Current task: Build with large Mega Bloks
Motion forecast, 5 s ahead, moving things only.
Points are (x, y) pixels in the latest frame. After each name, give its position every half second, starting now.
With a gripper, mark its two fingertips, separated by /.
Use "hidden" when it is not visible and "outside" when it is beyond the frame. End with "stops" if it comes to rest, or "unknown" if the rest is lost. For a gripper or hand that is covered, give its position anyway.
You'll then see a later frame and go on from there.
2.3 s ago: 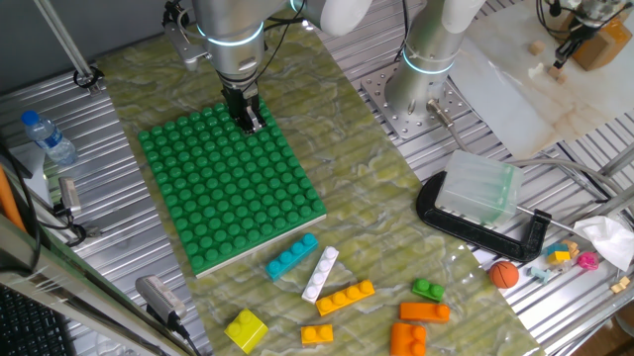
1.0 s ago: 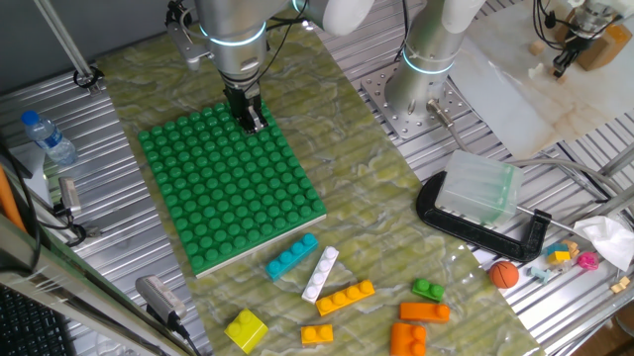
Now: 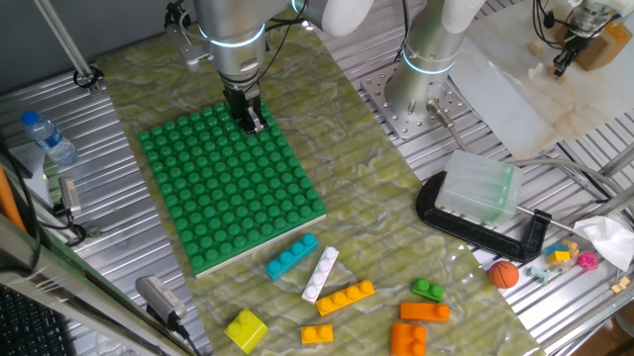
small wooden cube: (556, 70) (556, 70) (556, 70) (560, 68) (567, 65) stops
gripper: (249, 133)/(249, 133) (249, 133)/(249, 133) (249, 133)/(249, 133) (251, 136)/(251, 136) (252, 141)/(252, 141) (258, 152)/(258, 152) (262, 161)/(262, 161) (262, 162)/(262, 162) (262, 162)/(262, 162) (262, 162)/(262, 162) (258, 168)/(258, 168)

